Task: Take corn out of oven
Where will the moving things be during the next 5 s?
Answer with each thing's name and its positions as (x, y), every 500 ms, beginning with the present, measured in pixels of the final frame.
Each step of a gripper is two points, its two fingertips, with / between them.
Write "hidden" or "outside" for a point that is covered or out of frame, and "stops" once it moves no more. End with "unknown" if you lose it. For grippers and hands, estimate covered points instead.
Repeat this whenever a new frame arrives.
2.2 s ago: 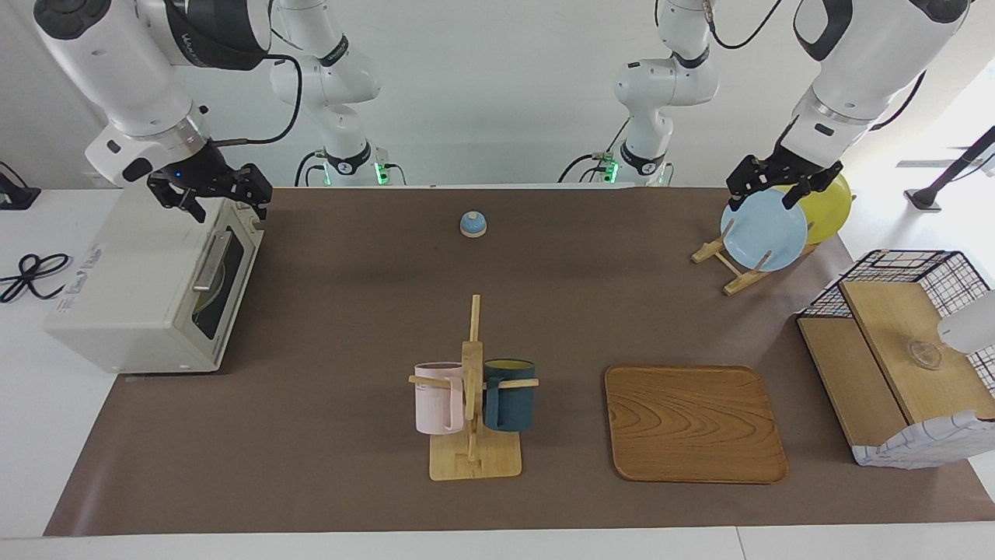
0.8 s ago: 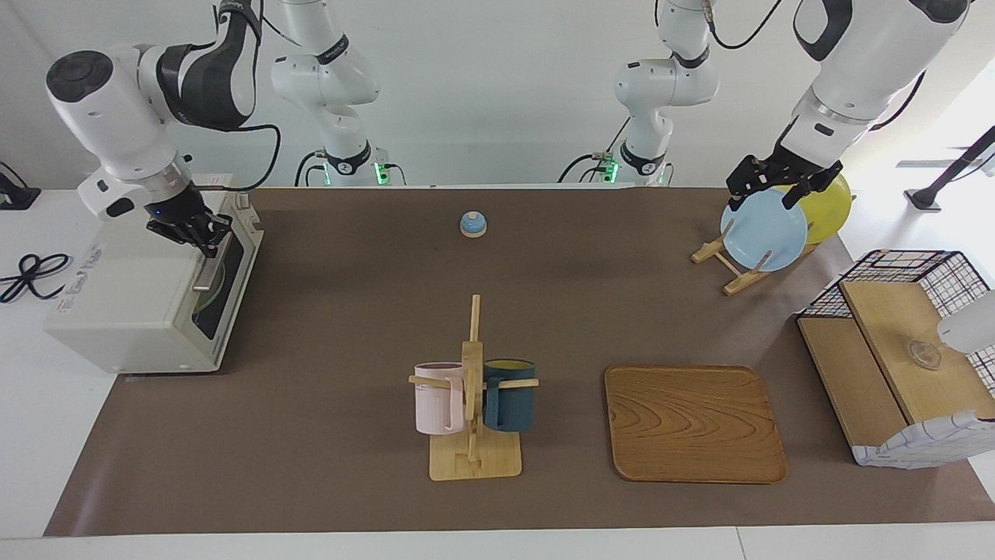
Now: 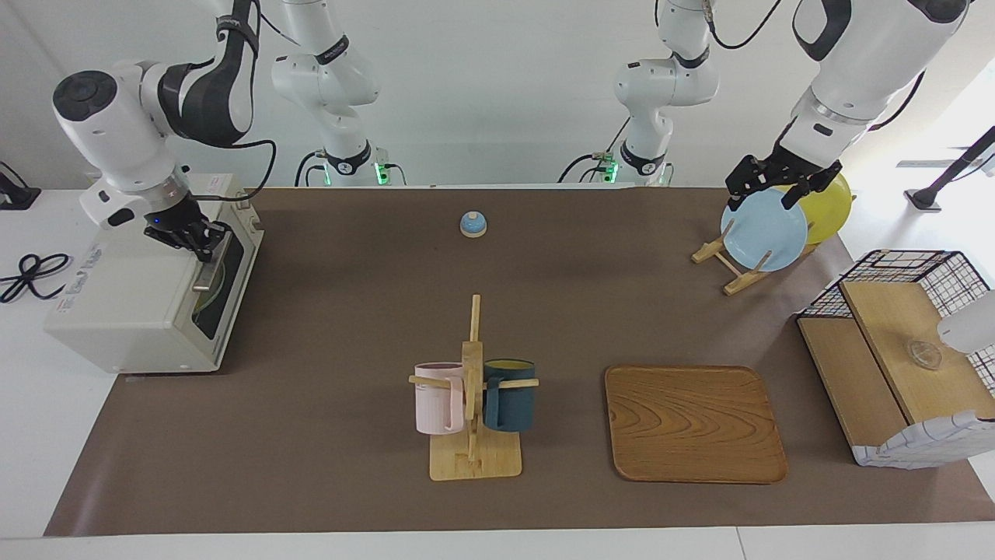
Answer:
oven door with glass window: (227, 286) (227, 286) (236, 288) (251, 294) (266, 303) stops
light green plate: hidden hidden hidden (200, 286) (210, 288) (215, 289) stops
yellow corn cob: hidden hidden hidden (203, 278) (219, 279) (229, 280) stops
robot's right gripper: (207, 259)/(207, 259) (209, 260)/(210, 260) (233, 264)/(233, 264) (278, 283)/(278, 283) (309, 308)/(309, 308) (317, 319)/(317, 319) (331, 319)/(332, 319) (266, 284)/(282, 285) (254, 277)/(270, 278) stops

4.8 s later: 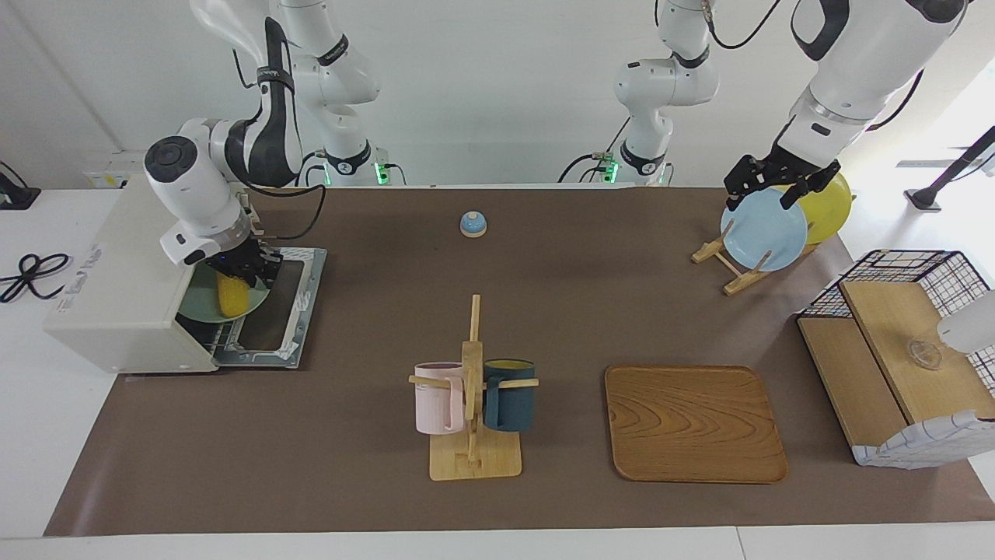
light green plate: (222, 289) (224, 289) (226, 289) (227, 289) (227, 289) (226, 289) (222, 291) (245, 300) (343, 288) (445, 290) (483, 295)
yellow corn cob: (233, 282) (235, 283) (237, 283) (238, 283) (238, 283) (238, 283) (235, 283) (235, 298) (324, 288) (428, 290) (470, 292)
robot's right gripper: (256, 284)/(271, 285) (256, 284)/(272, 285) (263, 280)/(280, 280) (264, 280)/(281, 279) (267, 283)/(283, 281) (269, 284)/(283, 282) (266, 280)/(268, 279) (290, 278)/(291, 278) (398, 272)/(399, 271) (496, 288)/(497, 288) (522, 290)/(528, 290)

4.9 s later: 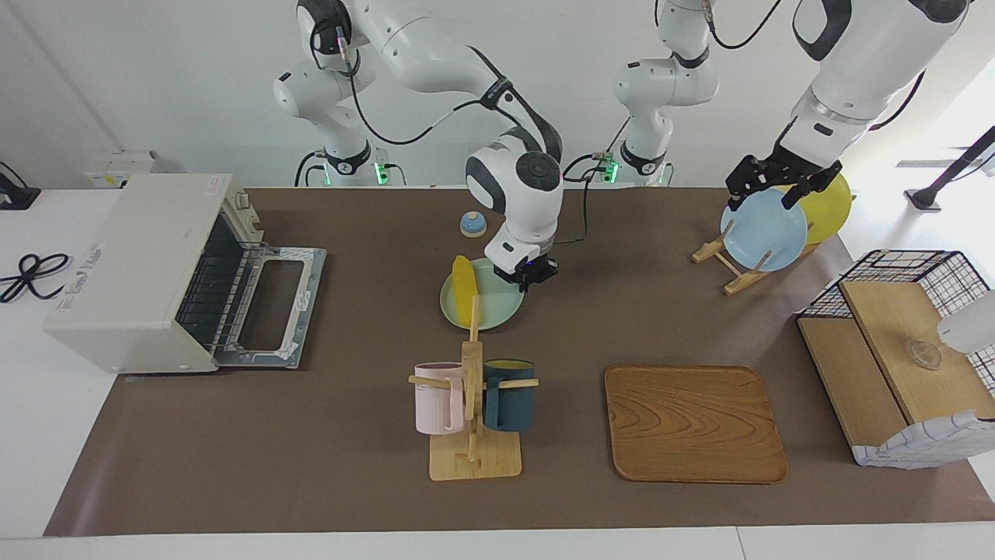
yellow corn cob: (465, 291) (491, 296) (491, 296) (491, 296) (492, 296) (493, 297) (492, 298) (512, 308) (590, 334) (665, 369) (703, 411)
robot's left gripper: (737, 206)/(788, 203) (737, 208)/(789, 205) (685, 226)/(735, 223) (566, 250)/(612, 251) (489, 285)/(530, 290) (474, 305)/(514, 311) (471, 299)/(510, 305) (487, 306)/(510, 308) (596, 340)/(622, 338) (672, 400)/(698, 398) (688, 422)/(713, 422)
robot's right gripper: (520, 290)/(521, 290) (513, 288)/(529, 288) (423, 284)/(423, 284) (366, 303)/(366, 303) (333, 315)/(334, 315) (319, 314)/(320, 314) (314, 311)/(314, 311) (271, 282)/(272, 282) (238, 251)/(238, 251) (268, 250)/(269, 250) (259, 249)/(277, 250)

